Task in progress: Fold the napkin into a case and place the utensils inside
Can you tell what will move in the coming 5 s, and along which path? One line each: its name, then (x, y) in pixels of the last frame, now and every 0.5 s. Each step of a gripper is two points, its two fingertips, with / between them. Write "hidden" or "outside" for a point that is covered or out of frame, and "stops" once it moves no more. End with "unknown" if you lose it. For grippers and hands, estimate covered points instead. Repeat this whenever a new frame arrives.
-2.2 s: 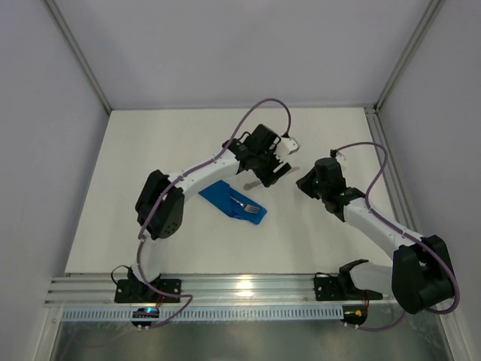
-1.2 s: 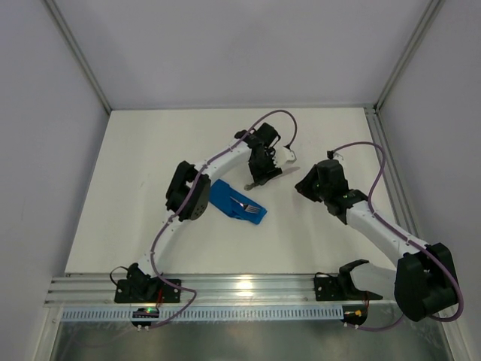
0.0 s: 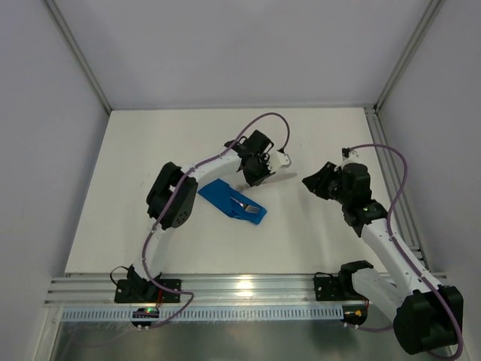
silver table knife: (267, 180) (273, 173) (273, 171) (261, 181) (247, 193) (245, 195) (243, 196) (242, 196) stops
robot's left gripper: (259, 185)/(259, 185) (264, 177)/(264, 178) (266, 173)/(266, 173) (250, 184)/(250, 184) (238, 194)/(238, 194) (237, 195)/(237, 195) (235, 195)/(235, 195) (234, 195)/(234, 195) (234, 196)/(234, 196) stops
robot's right gripper: (304, 180)/(308, 181) (293, 181)/(301, 187) (288, 173)/(294, 179) (296, 165)/(312, 154) (279, 198)/(285, 180) (266, 200)/(270, 184) (260, 204)/(264, 189) (259, 202)/(263, 189) (260, 204)/(264, 191) (262, 206)/(266, 190) (264, 210)/(268, 195)

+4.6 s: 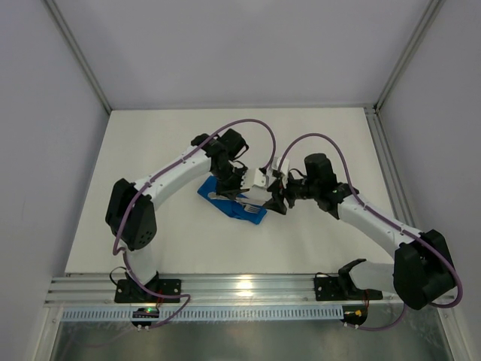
silver table knife: (242, 200) (243, 199) (243, 200) (243, 199) (245, 200) (257, 205) (263, 207) (264, 209) (258, 216) (251, 212) (240, 210)
robot's left gripper: (234, 199)/(234, 199) (236, 198)/(236, 198) (237, 199)/(237, 199) (236, 199)/(236, 199) (237, 196)/(236, 198) (241, 181)/(242, 193) (208, 163)/(216, 172) (207, 180)/(211, 183) stops
robot's right gripper: (262, 206)/(266, 191) (264, 212)/(268, 197) (264, 211)/(268, 198) (264, 205)/(265, 200) (265, 203)/(266, 199) (271, 209)/(273, 206) (270, 211)/(273, 208) (272, 213)/(275, 210) (265, 225)/(268, 223) (250, 215)/(253, 212) (245, 217)/(248, 214)

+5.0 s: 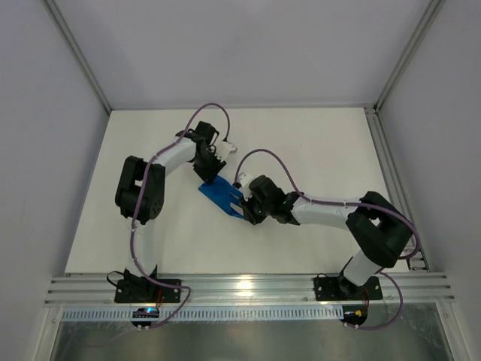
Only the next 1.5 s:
robot's left gripper: (208, 180)/(212, 184) (208, 179)/(212, 184) (206, 178)/(212, 184) (201, 154)/(212, 164)
robot's right gripper: (245, 217)/(248, 214) (243, 217)/(246, 214) (237, 200)/(247, 193) (290, 159)/(311, 160)

